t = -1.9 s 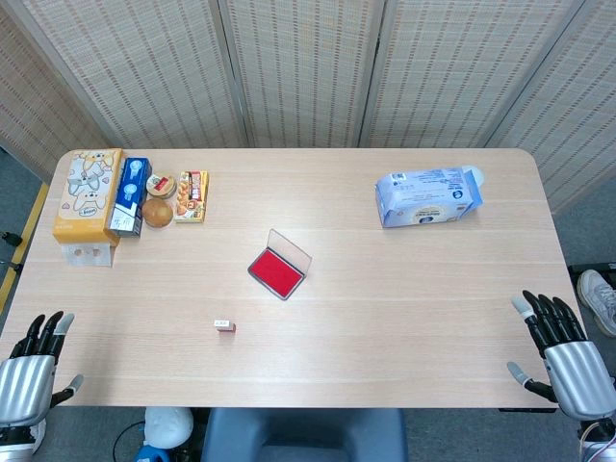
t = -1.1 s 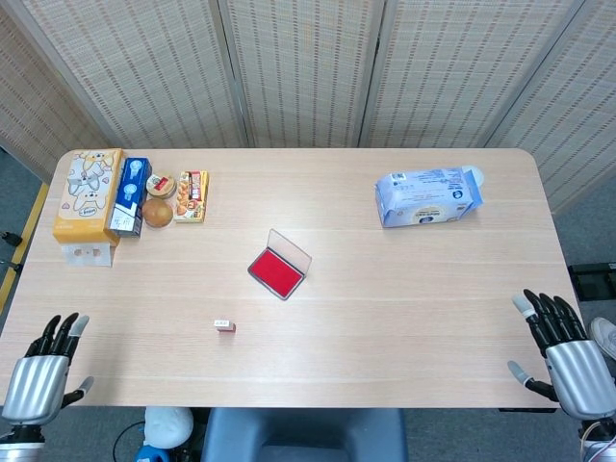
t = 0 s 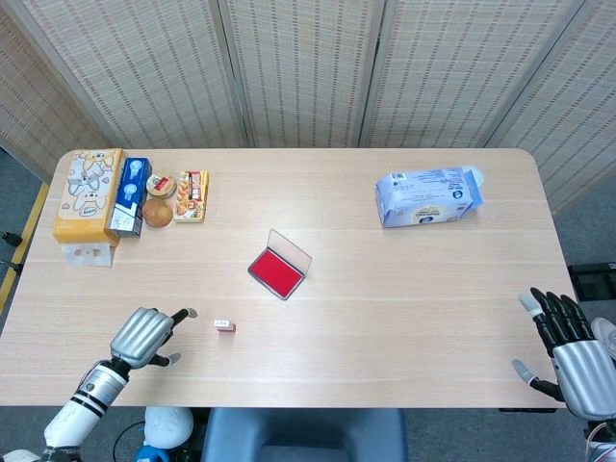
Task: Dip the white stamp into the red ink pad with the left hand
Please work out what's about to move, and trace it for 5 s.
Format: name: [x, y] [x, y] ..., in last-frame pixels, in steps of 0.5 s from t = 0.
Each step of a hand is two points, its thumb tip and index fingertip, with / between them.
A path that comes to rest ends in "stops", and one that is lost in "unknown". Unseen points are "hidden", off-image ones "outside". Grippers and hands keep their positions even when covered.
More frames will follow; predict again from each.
small white stamp: [224, 326] [224, 326] [224, 326] [224, 326] [224, 326] [226, 328] [226, 328] [226, 328] [236, 331] [241, 333] [240, 333]
left robot hand: [179, 355]/[196, 315] [197, 349]/[213, 311] [199, 351]/[214, 315] [198, 357]/[213, 321] [198, 363]/[212, 328] [197, 372]/[212, 338] [188, 370]/[202, 336] [190, 366]/[203, 333] [205, 377]/[221, 344] [218, 385]/[235, 350] [215, 380]/[225, 341]
right robot hand: [513, 360]/[520, 295] [517, 362]/[525, 296] [520, 363]/[531, 297] [524, 364]/[536, 298] [525, 365]/[537, 299] [526, 365]/[539, 300] [526, 365]/[540, 300] [526, 364]/[540, 300] [530, 366]/[547, 302] [535, 369]/[555, 304] [535, 368]/[554, 303]

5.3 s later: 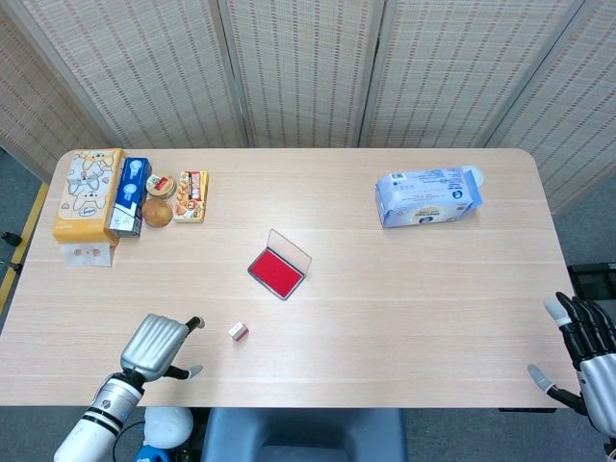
small white stamp: [239, 332] [239, 332] [239, 332] [239, 332] [239, 332] [239, 332] [237, 334] [238, 331] [239, 325] [249, 301] [265, 283]
left robot hand: [201, 368]/[202, 326] [204, 353]/[231, 313] [233, 353]/[262, 320] [231, 346]/[253, 320] [229, 344]/[248, 320] [229, 344]/[246, 322] [230, 344]/[244, 326] [231, 341]/[244, 322] [233, 336]/[245, 318] [243, 311]/[255, 292] [261, 294]/[273, 276]
right robot hand: [529, 365]/[546, 300] [524, 364]/[536, 299] [520, 363]/[531, 298] [526, 366]/[539, 301] [526, 367]/[541, 303] [528, 367]/[543, 303] [528, 368]/[543, 303] [528, 369]/[542, 303] [527, 369]/[542, 303] [534, 367]/[553, 301] [546, 358]/[569, 291]

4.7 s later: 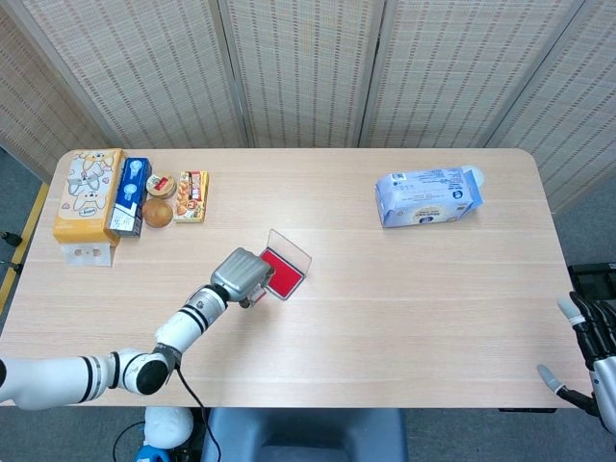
small white stamp: [256, 294] [271, 276] [277, 269] [280, 271] [282, 272] [270, 274] [237, 285] [229, 291] stops
left robot hand: [251, 304]/[263, 286] [268, 287]/[279, 269] [273, 279]/[282, 261] [276, 282]/[286, 264] [278, 284]/[287, 266] [266, 285]/[277, 266] [233, 297]/[242, 277] [225, 302]/[232, 281] [224, 303]/[231, 283] [225, 305]/[235, 268] [218, 310]/[230, 252]
right robot hand: [539, 366]/[559, 299] [551, 353]/[576, 285] [564, 343]/[595, 273] [567, 344]/[598, 275] [568, 346]/[601, 276] [564, 348]/[595, 279] [548, 352]/[572, 283] [543, 353]/[563, 284] stops

